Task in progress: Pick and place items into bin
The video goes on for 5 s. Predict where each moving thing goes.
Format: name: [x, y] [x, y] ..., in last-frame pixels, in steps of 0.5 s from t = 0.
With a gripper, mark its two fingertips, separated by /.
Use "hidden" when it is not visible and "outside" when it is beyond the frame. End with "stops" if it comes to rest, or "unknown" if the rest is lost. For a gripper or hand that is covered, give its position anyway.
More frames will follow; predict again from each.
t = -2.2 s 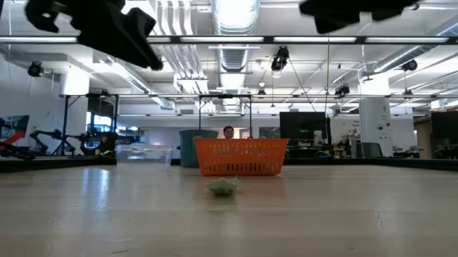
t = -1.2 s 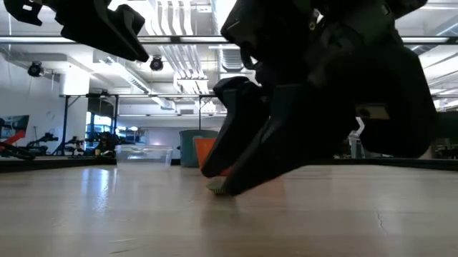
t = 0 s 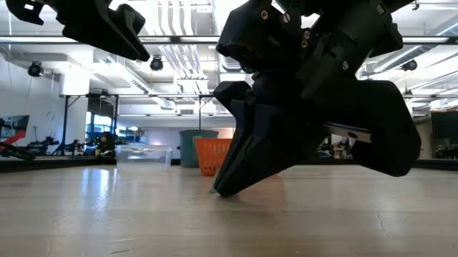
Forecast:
pale green packet: [226, 183] [252, 186] [251, 187] [251, 188] [250, 187] [248, 184] [252, 171] [248, 124] [234, 80] [261, 55] [274, 46]
robot's left gripper: [147, 58]/[139, 57] [147, 57]/[139, 56] [147, 57]/[139, 56] [147, 57]/[139, 56] [147, 57]/[139, 56] [147, 57]/[139, 56] [147, 57]/[139, 56] [148, 57]/[140, 55] [152, 50]/[143, 50] [163, 22]/[158, 27] [146, 10]/[143, 15]
robot's right gripper: [220, 192]/[220, 191] [224, 133]/[224, 133] [253, 159]/[250, 158] [261, 175]/[243, 167] [259, 187]/[244, 178] [262, 191]/[254, 186] [254, 181]/[254, 181] [251, 129]/[251, 129] [239, 88]/[239, 88] [260, 41]/[260, 41] [281, 51]/[281, 51]

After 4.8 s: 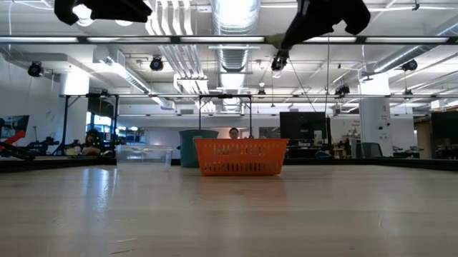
pale green packet: [278, 41] [268, 54] [249, 96] hidden hidden hidden hidden hidden hidden hidden hidden
robot's left gripper: [152, 12]/[149, 17] [150, 3]/[148, 8] [152, 7]/[150, 13] [152, 7]/[150, 12] [142, 18]/[140, 21] [120, 27]/[118, 27] [109, 40]/[104, 38] [105, 43]/[98, 41] [107, 49]/[101, 46] [104, 44]/[98, 41] [94, 37]/[83, 34]
robot's right gripper: [280, 48]/[280, 48] [267, 60]/[267, 60] [249, 100]/[249, 100] [243, 119]/[241, 118] [252, 55]/[249, 55] [282, 46]/[279, 49] [311, 47]/[306, 52] [328, 46]/[322, 51] [337, 40]/[332, 44] [358, 32]/[352, 36] [368, 33]/[362, 37]

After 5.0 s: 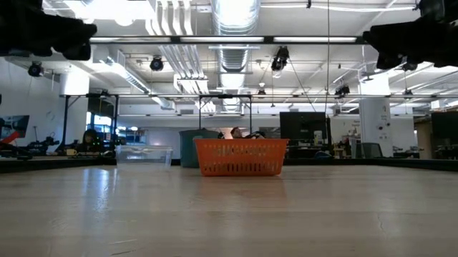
robot's left gripper: [94, 37]/[83, 34] [94, 20]/[83, 16] [84, 7]/[70, 3] [97, 49]/[86, 46] [101, 61]/[92, 58] stops
robot's right gripper: [368, 33]/[362, 37] [370, 30]/[364, 34] [370, 29]/[364, 32] [367, 45]/[362, 48] [364, 58]/[360, 61] [364, 64]/[360, 66] stops

